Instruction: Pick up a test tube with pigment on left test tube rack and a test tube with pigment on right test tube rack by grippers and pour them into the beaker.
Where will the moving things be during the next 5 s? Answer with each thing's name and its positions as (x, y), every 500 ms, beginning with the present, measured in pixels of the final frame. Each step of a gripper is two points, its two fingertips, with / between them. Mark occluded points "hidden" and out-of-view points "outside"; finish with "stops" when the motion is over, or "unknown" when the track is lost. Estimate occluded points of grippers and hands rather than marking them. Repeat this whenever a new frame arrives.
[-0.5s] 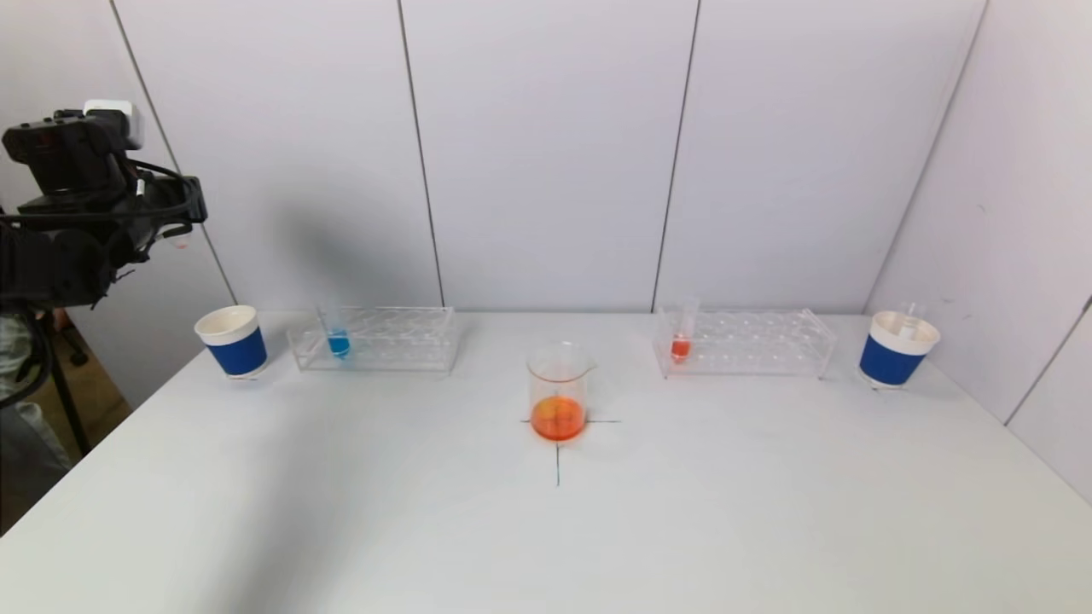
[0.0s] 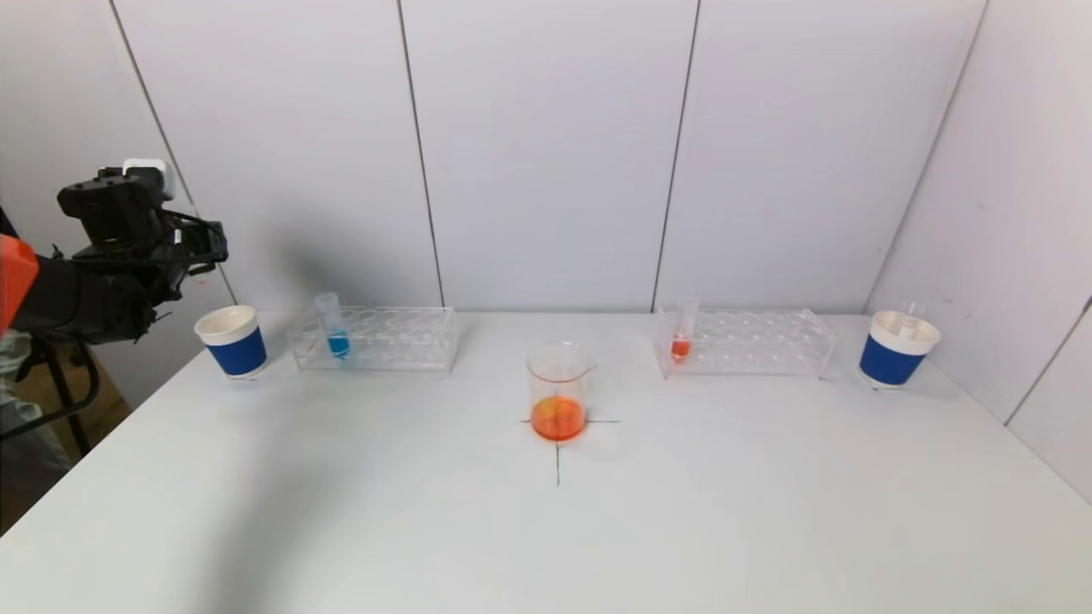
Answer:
clear empty test tube: (203, 256) (213, 278) (222, 301) (229, 313) (235, 324) (235, 326) stops
robot's left gripper: (175, 216)/(194, 215) (185, 242)/(203, 241) (196, 265)/(214, 264) (201, 278)/(218, 276) (204, 289)/(222, 287) (204, 289)/(222, 287) (203, 288)/(221, 286) (194, 287)/(229, 283) (175, 289)/(248, 282) (175, 284)/(248, 277) (183, 233)/(261, 226)

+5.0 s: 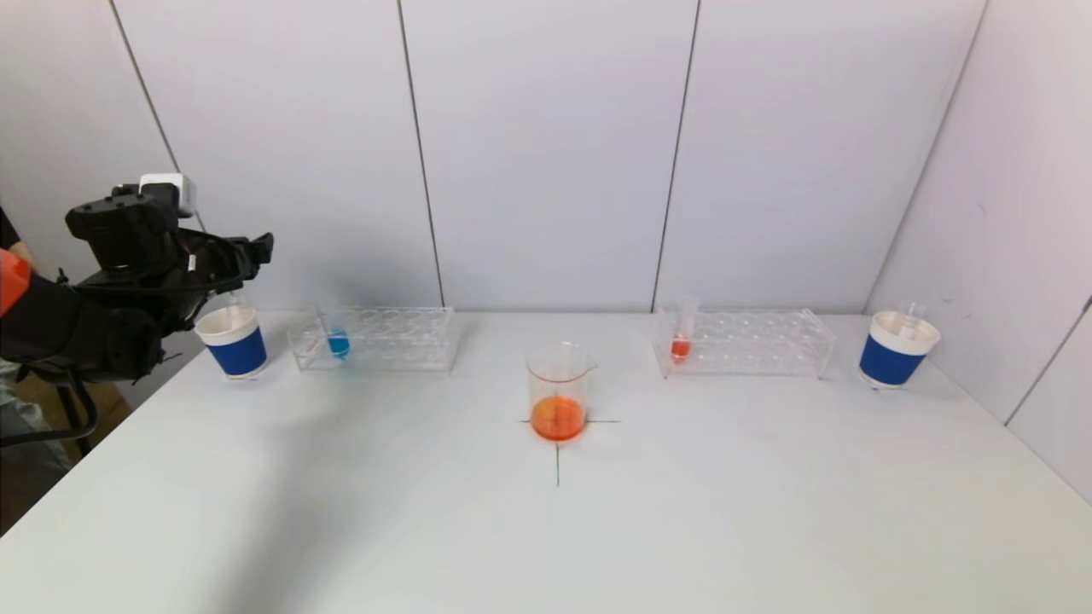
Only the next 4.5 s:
robot's left gripper: (183, 233)/(261, 226) (167, 199)/(259, 194) (17, 218)/(145, 207) outside/(58, 319) outside outside outside outside outside outside

